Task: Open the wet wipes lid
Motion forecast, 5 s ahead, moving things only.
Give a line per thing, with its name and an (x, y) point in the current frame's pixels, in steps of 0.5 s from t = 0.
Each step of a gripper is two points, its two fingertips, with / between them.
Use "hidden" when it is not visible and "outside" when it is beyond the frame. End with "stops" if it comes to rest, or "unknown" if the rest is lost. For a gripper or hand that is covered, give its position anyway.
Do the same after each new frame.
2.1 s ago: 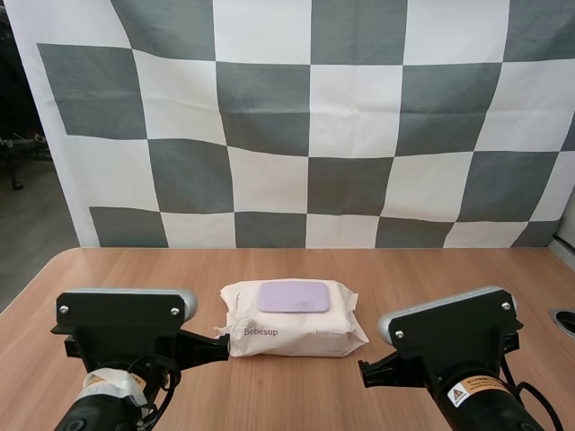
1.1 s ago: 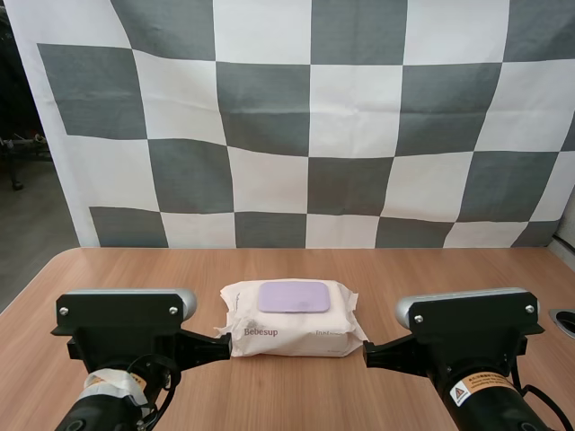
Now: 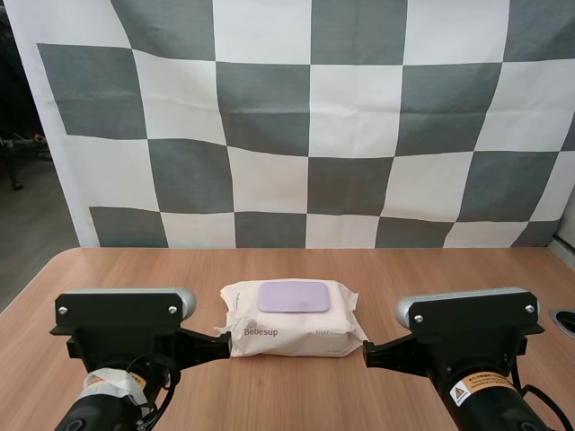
robot's left gripper: (178, 305)/(179, 305) (165, 271)/(166, 271) (146, 204)/(147, 204) outside (124, 121)/(124, 121) (182, 236)/(182, 236) (192, 309)/(192, 309) (207, 305)/(207, 305) (212, 317)/(233, 330) (222, 325)/(242, 337) (227, 324)/(246, 338)
robot's right gripper: (417, 308)/(420, 307) (422, 306)/(425, 306) (421, 302)/(423, 302) (440, 223)/(441, 223) (440, 206)/(440, 206) (425, 243)/(425, 243) (391, 274)/(391, 274) (387, 266)/(387, 266) (375, 255)/(376, 254) (331, 280)/(341, 256) (301, 295)/(308, 269)

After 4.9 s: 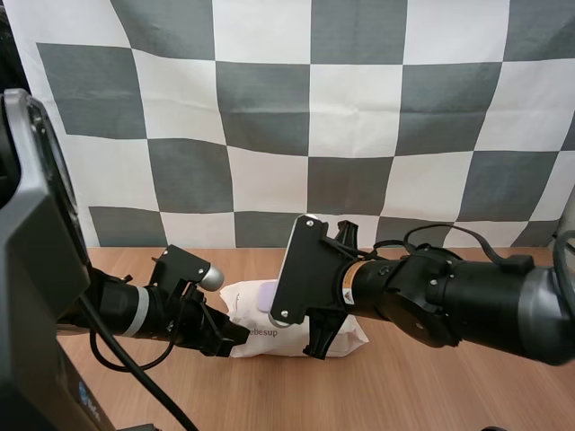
robot's left gripper: (228, 327)/(247, 341) (225, 324)/(246, 337) (237, 336)/(251, 345) (244, 342)/(245, 342) (245, 343)/(246, 343) (244, 346)/(245, 346) (246, 346)/(246, 347) (246, 348)/(247, 348) (248, 348)/(248, 348) (244, 348)/(245, 349) (232, 325)/(246, 338)
robot's right gripper: (303, 297)/(311, 271) (297, 294)/(305, 269) (300, 297)/(307, 272) (300, 310)/(305, 283) (291, 327)/(292, 300) (293, 312)/(294, 291) (294, 302)/(294, 301) (282, 272)/(282, 271) (283, 255)/(283, 255) (284, 258)/(284, 256) (281, 249)/(282, 247)

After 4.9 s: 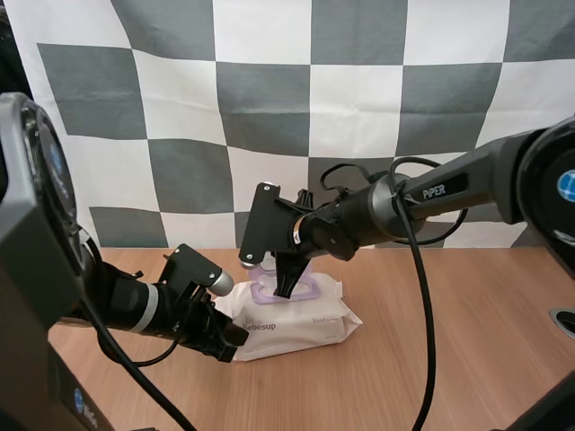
robot's left gripper: (233, 327)/(247, 340) (218, 298)/(233, 315) (197, 240)/(197, 240) (158, 180)/(159, 180) (174, 273)/(174, 274) (172, 305)/(172, 305) (172, 305)/(172, 305) (178, 306)/(178, 306) stops
robot's right gripper: (279, 249)/(280, 246) (290, 243)/(290, 243) (317, 205)/(317, 205) (374, 215)/(374, 215) (389, 219)/(389, 219) (414, 289)/(414, 289) (389, 315)/(389, 315) (394, 313)/(394, 313) (411, 304)/(411, 304) (420, 306)/(420, 306) (421, 306)/(421, 306)

